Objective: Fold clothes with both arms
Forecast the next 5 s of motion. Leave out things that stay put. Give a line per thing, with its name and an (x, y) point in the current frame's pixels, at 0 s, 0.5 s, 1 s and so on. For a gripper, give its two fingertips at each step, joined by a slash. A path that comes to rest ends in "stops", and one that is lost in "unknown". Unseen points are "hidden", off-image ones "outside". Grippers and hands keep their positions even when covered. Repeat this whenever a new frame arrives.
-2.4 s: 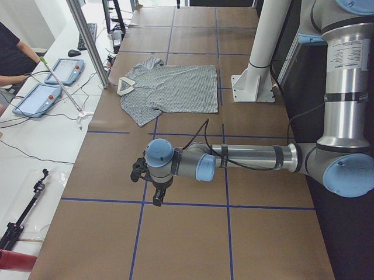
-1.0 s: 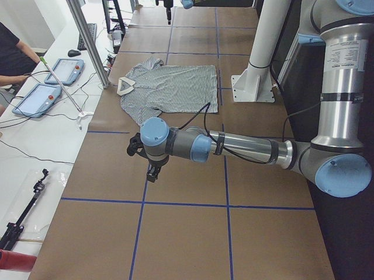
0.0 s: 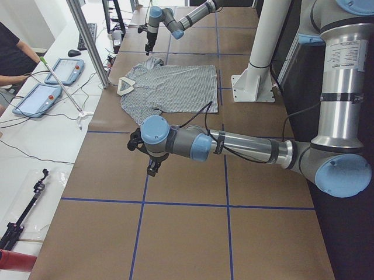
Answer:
robot's left gripper: (156, 171)/(165, 152) (156, 168)/(166, 150) (156, 167)/(166, 149) (156, 165)/(166, 146) (152, 157)/(161, 139) (136, 138)/(143, 122) (128, 126)/(135, 112) (133, 125)/(138, 113) (141, 127)/(144, 117) (141, 128)/(143, 121) (140, 127)/(142, 121)
robot's right gripper: (148, 56)/(152, 52) (150, 59)/(152, 56) (151, 58)/(152, 58) (149, 64)/(149, 64) (146, 72)/(146, 72) (144, 75)/(144, 75) (142, 77)/(143, 76) (144, 70)/(150, 67) (153, 60)/(158, 57) stops

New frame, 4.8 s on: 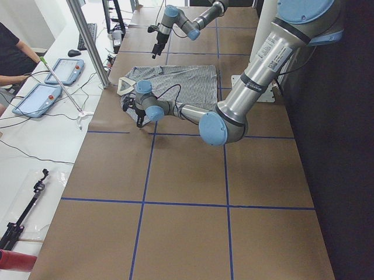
robot's left gripper: (140, 127)/(142, 121) (139, 118)/(139, 118) (140, 96)/(140, 96) (142, 89)/(142, 89) (143, 90)/(144, 83) (156, 90)/(157, 79) (161, 93)/(163, 81) (162, 94)/(163, 82) (162, 96)/(163, 83) (182, 104)/(182, 92) (213, 110)/(210, 99)
robot's right gripper: (154, 59)/(159, 56) (154, 59)/(159, 56) (160, 55)/(164, 52) (165, 51)/(169, 49) (169, 53)/(174, 51) (192, 61)/(197, 57) (211, 67)/(215, 63) (213, 69)/(216, 66) (213, 68)/(214, 67) stops

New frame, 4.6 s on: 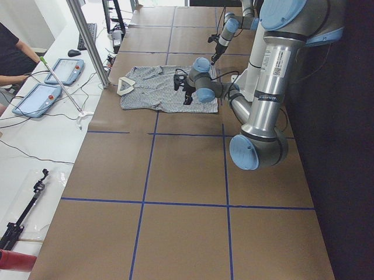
striped polo shirt: (169, 89) (169, 89) (169, 89) (170, 89) (171, 88) (172, 88) (171, 88) (168, 89) (164, 89) (158, 90) (157, 90)
robot's left gripper: (187, 104)/(186, 92) (215, 111)/(211, 100) (218, 114)/(214, 104) (217, 115)/(215, 108) (216, 109)/(216, 109) (221, 102)/(221, 102) (226, 97)/(226, 97) (213, 96)/(213, 96) (177, 93)/(177, 93) (155, 101)/(155, 100) (142, 103)/(142, 103)
robot's right gripper: (213, 65)/(213, 65) (212, 65)/(212, 65) (212, 65)/(212, 65) (212, 65)/(212, 65) (212, 65)/(212, 65) (219, 64)/(219, 64) (224, 59)/(224, 59) (208, 57)/(208, 57) (178, 58)/(178, 58) (155, 58)/(155, 58) (146, 61)/(147, 61)

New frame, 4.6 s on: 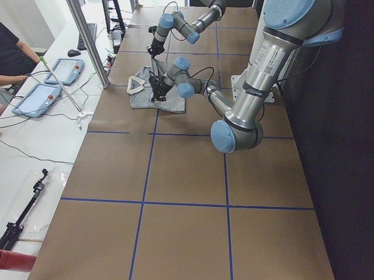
robot's left gripper: (153, 101)/(153, 101) (141, 104)/(141, 104) (137, 109)/(136, 108) (136, 108)/(136, 107) (137, 109)/(136, 107) (137, 104)/(136, 101) (142, 100)/(141, 97) (143, 97)/(142, 94) stops
robot's right gripper: (153, 59)/(153, 59) (146, 62)/(146, 62) (146, 64)/(146, 64) (146, 64)/(146, 64) (145, 64)/(146, 64) (142, 62)/(151, 62) (158, 61)/(168, 60) (171, 63)/(180, 62) (173, 65)/(182, 63) (176, 66)/(183, 64) (180, 67)/(182, 67)

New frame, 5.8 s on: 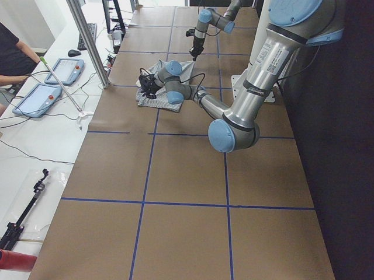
striped polo shirt: (164, 87) (178, 84) (191, 80) (202, 78) (202, 78) (202, 78) (202, 78) (202, 78) (194, 81) (187, 85) (180, 88)
robot's left gripper: (143, 96)/(142, 93) (146, 95)/(145, 92) (154, 88)/(153, 85) (167, 90)/(166, 87) (187, 97)/(184, 92) (196, 103)/(193, 98) (198, 106)/(196, 101) (197, 104)/(196, 103) (192, 100)/(192, 100) (167, 98)/(167, 98) (140, 96)/(140, 96)
robot's right gripper: (193, 62)/(193, 62) (227, 57)/(227, 57) (233, 55)/(236, 53) (210, 46)/(218, 41) (190, 38)/(198, 35) (185, 37)/(193, 34) stops

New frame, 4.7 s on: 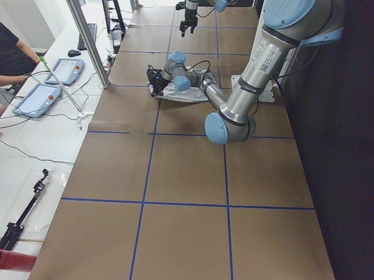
striped polo shirt: (183, 86) (177, 89) (171, 92) stops
robot's left gripper: (154, 97)/(154, 96) (135, 96)/(135, 96) (136, 93)/(135, 88) (143, 93)/(142, 87) (144, 95)/(144, 89) (145, 96)/(144, 90) (145, 95)/(144, 90) (145, 95)/(144, 89) stops
robot's right gripper: (183, 38)/(192, 34) (182, 38)/(191, 35) (182, 45)/(189, 42) (191, 63)/(196, 58) (199, 76)/(199, 68) (200, 80)/(202, 73) (197, 77)/(203, 73) (198, 79)/(205, 76) (199, 81)/(205, 78) stops

